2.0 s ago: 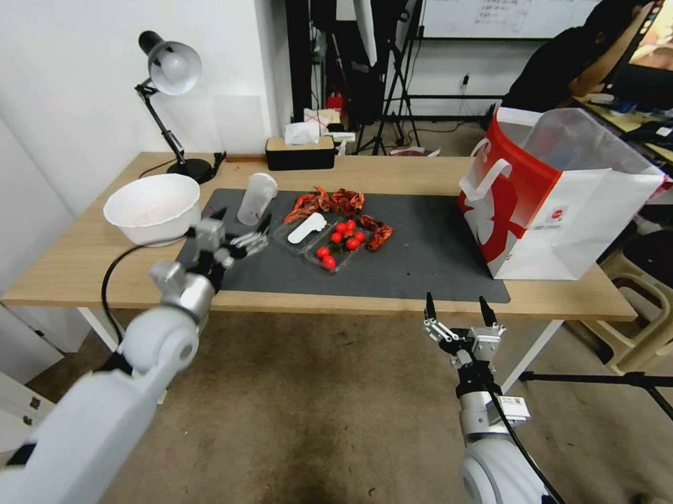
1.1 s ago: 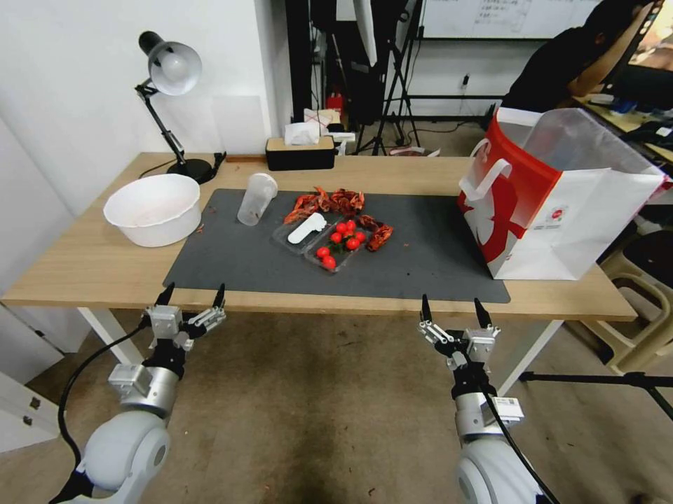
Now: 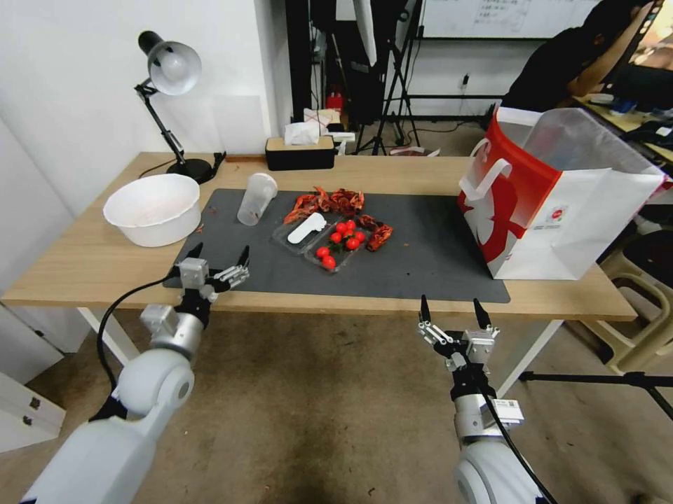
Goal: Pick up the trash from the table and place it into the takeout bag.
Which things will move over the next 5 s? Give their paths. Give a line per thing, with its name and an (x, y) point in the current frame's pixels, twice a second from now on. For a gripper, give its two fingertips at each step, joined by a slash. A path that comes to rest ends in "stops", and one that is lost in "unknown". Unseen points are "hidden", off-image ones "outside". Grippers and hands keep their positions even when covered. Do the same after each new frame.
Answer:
clear plastic cup: (257, 198) (257, 198) (257, 198) (257, 198) (257, 198) (286, 173) (316, 148) (384, 109) (489, 85) (545, 87) hidden
robot's left gripper: (203, 246)/(248, 249) (218, 218)/(258, 221) (243, 212)/(279, 215) (241, 202)/(277, 206) (240, 201)/(270, 205) (247, 206)/(264, 208) (261, 182)/(278, 186) (355, 121)/(374, 129) (463, 88)/(486, 98) (535, 102)/(561, 115) (556, 110)/(583, 122)

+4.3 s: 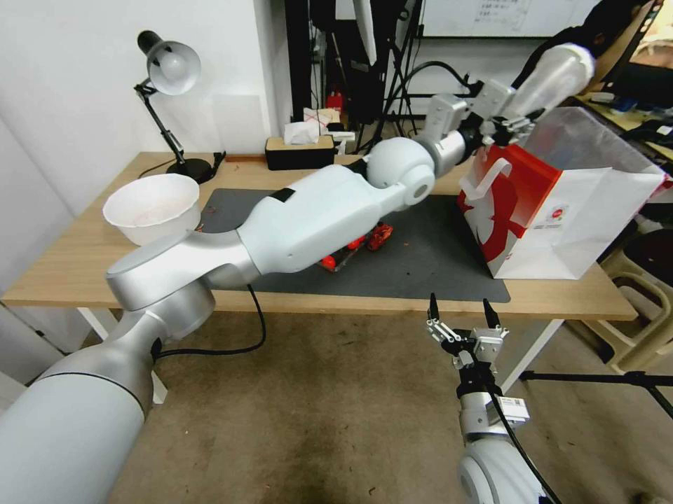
robot's left gripper: (520, 97)/(546, 109) (551, 106)/(578, 118) (551, 118)/(577, 131) (539, 119)/(582, 140) (490, 104)/(541, 123) (358, 128)/(398, 141) (293, 162)/(332, 171) (237, 192)/(279, 201) (211, 221)/(255, 229) (174, 262)/(221, 265) (160, 289)/(210, 291)

